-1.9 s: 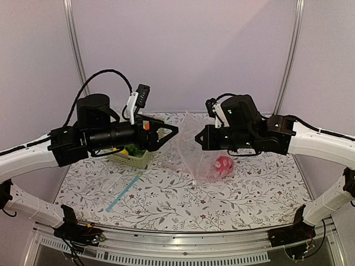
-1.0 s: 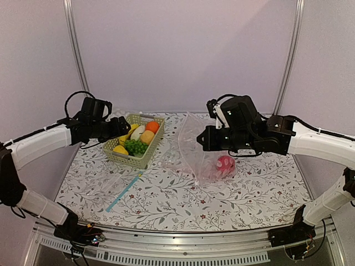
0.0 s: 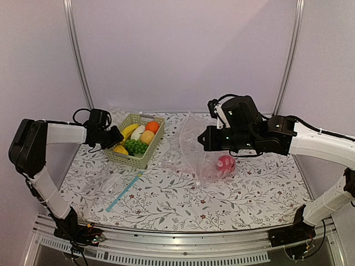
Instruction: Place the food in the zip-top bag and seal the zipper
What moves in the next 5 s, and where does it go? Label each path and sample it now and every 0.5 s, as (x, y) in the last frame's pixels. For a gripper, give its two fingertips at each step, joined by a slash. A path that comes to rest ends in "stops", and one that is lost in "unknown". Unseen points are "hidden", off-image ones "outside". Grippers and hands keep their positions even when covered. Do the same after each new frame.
clear zip-top bag: (204, 154) (204, 154) (204, 154) (204, 154) (204, 154) (204, 154) (206, 153) (209, 151) (205, 151) (201, 146) (202, 146)
green grape bunch: (135, 147) (135, 147) (132, 145) (114, 128) (123, 121) (144, 124) (160, 127) (180, 131) (193, 128) (192, 140) (195, 152)
red apple: (226, 163) (226, 163) (227, 163) (227, 163) (227, 163) (227, 163) (227, 163) (227, 163) (220, 166) (210, 170) (213, 170)
robot's left gripper: (117, 141)/(122, 137) (120, 141)/(124, 139) (121, 138)/(121, 138) (107, 112)/(107, 112) (115, 101)/(115, 101) (141, 100)/(141, 100) (156, 98)/(156, 98) (178, 98)/(178, 98) (192, 99)/(192, 99) (193, 115)/(193, 115) (198, 128)/(199, 128)
robot's right gripper: (199, 139)/(199, 139) (199, 139)/(199, 139) (200, 140)/(200, 140) (200, 139)/(200, 139) (200, 140)/(200, 140) (200, 140)/(200, 140) (201, 140)/(201, 140) (206, 137)/(206, 137) (201, 136)/(201, 136) (200, 130)/(200, 130) (200, 131)/(200, 131)

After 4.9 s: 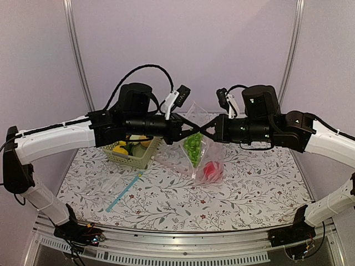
green grape bunch: (193, 147) (205, 173) (203, 175) (206, 175) (206, 175) (207, 175) (208, 176) stops
robot's left gripper: (199, 129)/(199, 129) (196, 124)/(201, 126) (182, 118)/(197, 127) (144, 99)/(159, 102) (119, 118)/(135, 114) (118, 134)/(135, 130) (117, 133)/(133, 129) (124, 134)/(135, 132) (129, 136)/(138, 135) (132, 136)/(142, 135) (133, 135)/(141, 135)
robot's right gripper: (200, 131)/(200, 131) (199, 131)/(199, 131) (200, 132)/(200, 132) (205, 134)/(205, 134) (206, 134)/(206, 134) (206, 134)/(206, 134) (207, 136)/(207, 136) stops

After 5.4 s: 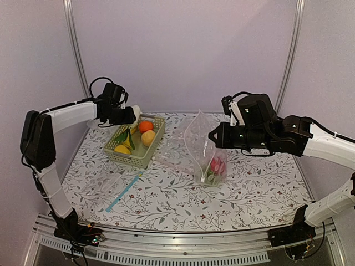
clear zip-top bag: (206, 149) (206, 149) (213, 146) (214, 145) (213, 146) (212, 146) (208, 149) (205, 156) (203, 160) (206, 158) (209, 156)
white radish with green leaves: (131, 124) (116, 120) (125, 120) (146, 121) (173, 124) (186, 139) (187, 154) (186, 159) (190, 157) (198, 158) (207, 163)
red apple: (218, 166) (218, 166) (221, 164) (223, 163) (224, 162) (223, 162) (220, 163) (219, 164) (221, 166) (223, 165) (226, 164)
robot's left gripper: (126, 121)/(134, 120) (109, 121)/(118, 120) (121, 118)/(130, 118) (137, 118)/(144, 119) (173, 122)/(178, 123) (184, 135)/(189, 134) (182, 156)/(188, 155) (183, 157)/(190, 155) (185, 156)/(192, 154) (183, 149)/(193, 147) (175, 130)/(187, 127)
robot's right gripper: (210, 135)/(210, 135) (210, 135)/(210, 135) (218, 130)/(218, 130) (219, 130)/(219, 130) (217, 132)/(217, 132) (215, 130)/(215, 130) (209, 134)/(209, 134) (197, 147)/(197, 147) (189, 156)/(189, 156) (193, 151)/(193, 151) (201, 145)/(201, 145)

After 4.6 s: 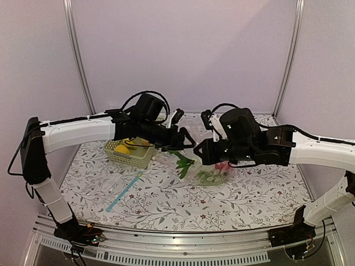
clear zip-top bag: (206, 157) (210, 156) (211, 155) (211, 155) (211, 155) (211, 155) (210, 151) (209, 143) (205, 145) (202, 146) (202, 145)
green grape bunch: (210, 177) (215, 177) (217, 177) (217, 177) (217, 177) (217, 177) (214, 176) (210, 172) (205, 175) (202, 176) (201, 174)
white radish with green leaves: (200, 158) (208, 164) (210, 165) (211, 165) (211, 164) (212, 163) (214, 160) (211, 155) (207, 157) stops
robot's left gripper: (183, 147)/(195, 145) (171, 130)/(182, 128) (172, 155)/(182, 154) (183, 156)/(189, 155) (188, 154)/(191, 153) (198, 143)/(198, 143) (192, 138)/(203, 138) (155, 113)/(168, 109) (155, 132)/(168, 128) (167, 138)/(178, 133) (185, 138)/(188, 137)
robot's right gripper: (195, 150)/(195, 150) (202, 144)/(202, 144) (205, 142)/(205, 142) (205, 142)/(205, 142) (205, 143)/(205, 143) (201, 144)/(201, 144) (206, 139)/(206, 139) (213, 123)/(213, 123) (212, 125)/(212, 125) (206, 128)/(206, 128) (204, 128)/(204, 128)

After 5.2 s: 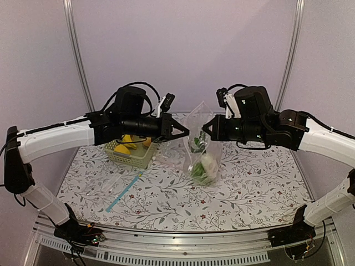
clear zip-top bag: (202, 144) (210, 134) (212, 145) (210, 146) (208, 147) stops
green grape bunch: (201, 173) (204, 166) (212, 177) (212, 177) stops
white radish with green leaves: (206, 159) (212, 149) (216, 161) (215, 162) stops
yellow-orange peach: (149, 138) (149, 138) (149, 138) (149, 138) (149, 138) (149, 138) (148, 136) (142, 125) (132, 113) (154, 116) (187, 125)
robot's left gripper: (189, 133)/(189, 133) (201, 115)/(201, 115) (180, 125)/(192, 121) (134, 116)/(152, 111) (136, 127)/(150, 125) (140, 137)/(155, 134) (143, 138)/(155, 135) (133, 123)/(146, 119) (123, 116)/(135, 111) (148, 118)/(158, 117) (180, 115)/(186, 115)
robot's right gripper: (205, 128)/(205, 128) (224, 112)/(224, 112) (213, 125)/(213, 125) (209, 125)/(209, 125) (207, 127)/(207, 127) (205, 130)/(205, 130) (204, 131)/(204, 131) (204, 131)/(204, 131) (211, 131)/(211, 131) (210, 131)/(210, 131) (205, 131)/(205, 131)

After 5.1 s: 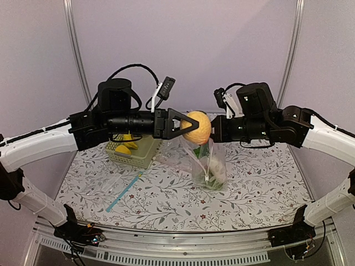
green grape bunch: (211, 180) (209, 181) (206, 180) (206, 180) (208, 181) (210, 181) (212, 182) (212, 182) (206, 174) (210, 177) (214, 182)
white radish with green leaves: (214, 165) (212, 166) (210, 168) (210, 169) (212, 169) (214, 169) (215, 170) (216, 170) (211, 162) (215, 165) (219, 170)
yellow-orange peach: (196, 127) (194, 133) (192, 142) (198, 146) (200, 150) (202, 154) (203, 156) (204, 157) (202, 155) (204, 157) (206, 161)
robot's left gripper: (190, 124)/(198, 125) (185, 129)/(198, 130) (183, 137)/(198, 139) (192, 139)/(207, 141) (187, 137)/(208, 140) (184, 122)/(204, 126) (169, 117)/(187, 119) (140, 113)/(158, 110) (122, 134)/(140, 130) (120, 141)/(138, 138) (120, 145)/(133, 143)
robot's right gripper: (204, 130)/(204, 130) (206, 128)/(206, 128) (201, 128)/(201, 128) (200, 129)/(200, 129) (203, 128)/(203, 128) (209, 127)/(209, 127) (211, 127)/(211, 127) (212, 127)/(212, 127) (217, 123)/(217, 123) (220, 125)/(220, 125) (220, 126)/(220, 126)

